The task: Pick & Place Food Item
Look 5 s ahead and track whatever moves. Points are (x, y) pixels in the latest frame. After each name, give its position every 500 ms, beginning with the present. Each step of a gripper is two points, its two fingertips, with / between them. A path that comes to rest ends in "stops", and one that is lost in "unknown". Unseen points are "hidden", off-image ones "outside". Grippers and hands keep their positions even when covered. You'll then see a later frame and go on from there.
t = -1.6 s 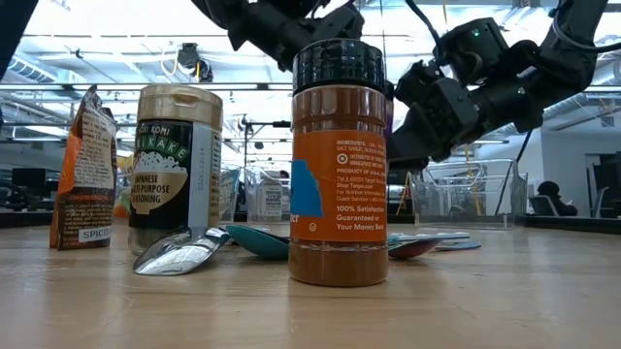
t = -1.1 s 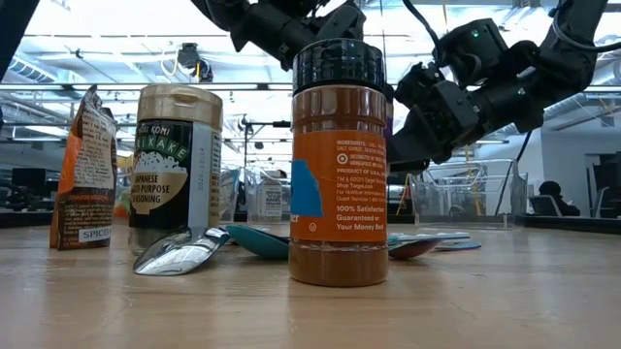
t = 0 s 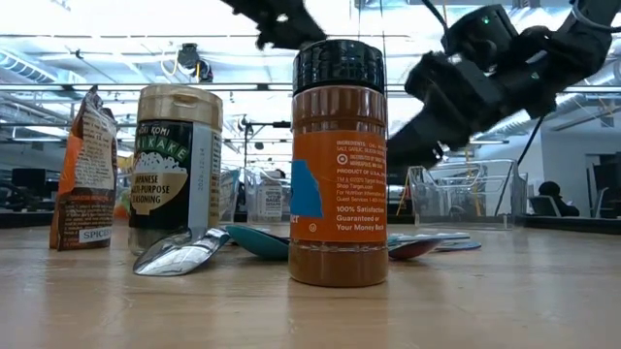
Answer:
spice jar with purple label: hidden hidden (274, 173) (270, 192) (274, 194) stops
robot's left gripper: (317, 50)/(326, 41) (277, 120)/(289, 115) (274, 155)/(287, 152) (269, 170)/(283, 168) (269, 177)/(283, 175) (271, 183)/(287, 182) (275, 183)/(291, 183) (263, 174)/(279, 173) (262, 143)/(278, 138) (253, 62)/(261, 46) (106, 114)/(95, 93)

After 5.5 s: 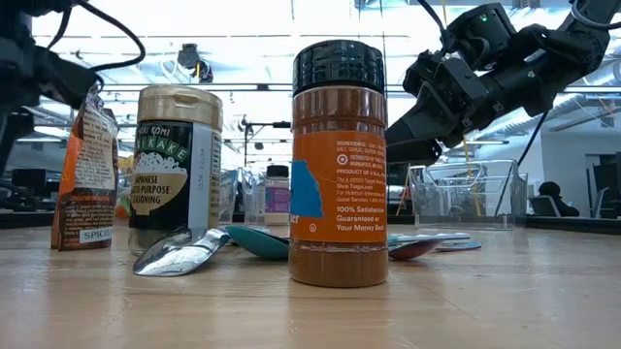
small clear jar of brown spice: hidden hidden hidden hidden (33, 190) (145, 122) (247, 121) hidden hidden hidden hidden
robot's left gripper: outside outside outside outside (21, 202)/(5, 205) (167, 99)/(163, 91) (281, 85)/(281, 77) (311, 95)/(310, 88) (316, 92)/(318, 85) stops
robot's right gripper: (384, 138)/(380, 154) (385, 136)/(381, 153) (385, 136)/(381, 154) (385, 136)/(381, 154) (386, 135)/(382, 153) (372, 109)/(368, 128) (355, 89)/(354, 104) (343, 89)/(343, 100) (325, 109)/(323, 120) (319, 105)/(317, 115) (319, 106)/(318, 111)

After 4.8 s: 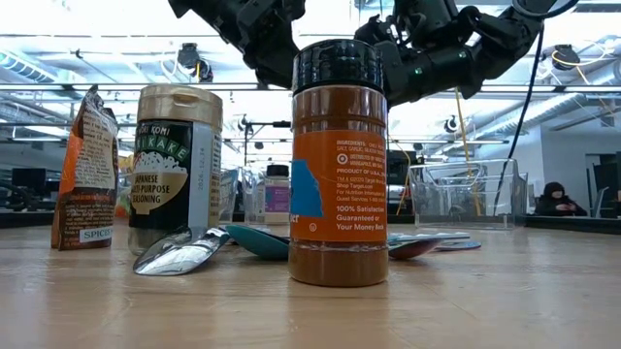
small clear jar of brown spice: hidden hidden hidden (347, 28) (349, 22) (352, 14) (352, 12) (351, 11) (349, 18) (346, 29) (346, 33)
robot's left gripper: (315, 93)/(317, 85) (325, 54)/(325, 32) (294, 30)/(289, 3) (298, 29)/(298, 5) (336, 47)/(343, 24) (343, 38)/(346, 11) (344, 36)/(345, 2) (341, 33)/outside (329, 20)/outside (330, 18)/outside (328, 40)/(339, 2)
robot's right gripper: (319, 105)/(318, 111) (326, 111)/(325, 115) (339, 89)/(340, 94) (344, 38)/(345, 47) (341, 29)/(341, 38) (340, 29)/(341, 38) (339, 32)/(340, 41) (338, 36)/(339, 44) (337, 56)/(339, 62) (338, 49)/(339, 55) (338, 47)/(340, 54)

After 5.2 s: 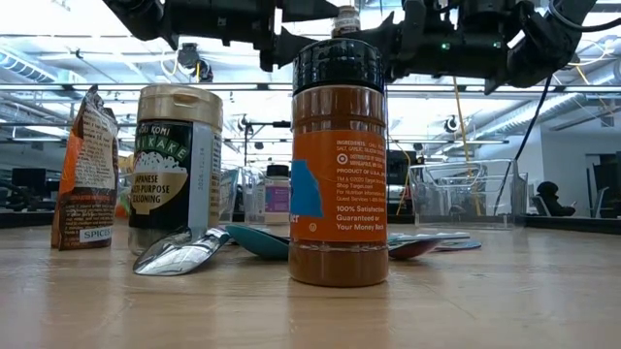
small clear jar of brown spice: (346, 32) (346, 31) (346, 32) (346, 32) (346, 33) (343, 30) (342, 27) (340, 29) (332, 29) hidden hidden
robot's left gripper: (327, 45)/(338, 11) (340, 50)/(354, 24) (343, 44)/(355, 17) (342, 47)/(354, 21) (345, 42)/(351, 29) (343, 39)/(352, 16) (347, 46)/(358, 19) (348, 41)/(355, 23) (340, 36)/(347, 22) (343, 80)/(350, 67) (350, 113)/(357, 103)
robot's right gripper: (338, 45)/(340, 52) (339, 43)/(340, 51) (338, 44)/(340, 51) (338, 44)/(340, 52) (338, 45)/(340, 53) (337, 45)/(338, 52) (333, 37)/(335, 46) (333, 39)/(334, 48) (344, 84)/(348, 92) (369, 60)/(372, 76) (343, 69)/(346, 86)

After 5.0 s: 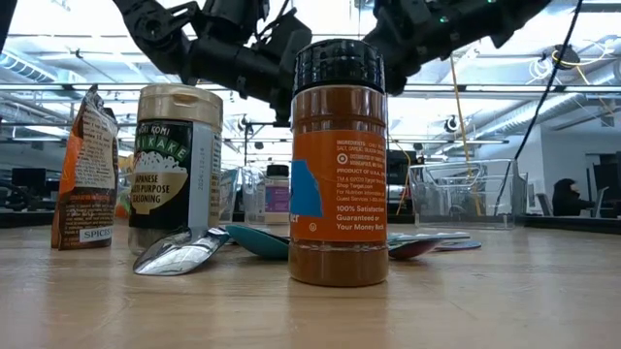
robot's left gripper: (350, 113)/(357, 103) (346, 121)/(354, 112) (346, 120)/(354, 112) (346, 119)/(356, 109) (324, 79)/(336, 55) (297, 51)/(306, 24) (294, 62)/(301, 38) stops
robot's right gripper: (343, 69)/(346, 86) (339, 98)/(344, 111) (341, 102)/(345, 113) (340, 94)/(340, 104) (338, 95)/(339, 104) (311, 90)/(315, 97) (308, 156)/(315, 157) (305, 178)/(311, 179) (304, 181)/(313, 183) (301, 184)/(311, 189) (305, 125)/(312, 131)

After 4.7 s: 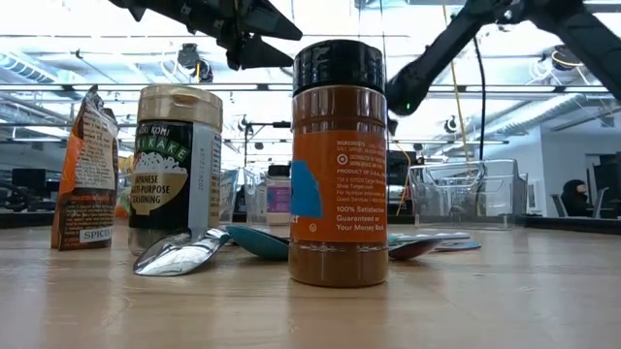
robot's left gripper: (294, 63)/(302, 37) (294, 63)/(302, 37) (291, 69)/(301, 38) (250, 115)/(251, 82) (197, 118)/(171, 70) outside outside outside outside outside outside
robot's right gripper: (297, 160)/(306, 165) (329, 93)/(333, 104) (374, 52)/(368, 69) (391, 21)/(385, 39) (391, 23)/(384, 41) (388, 10)/(381, 27) outside/(379, 9) stops

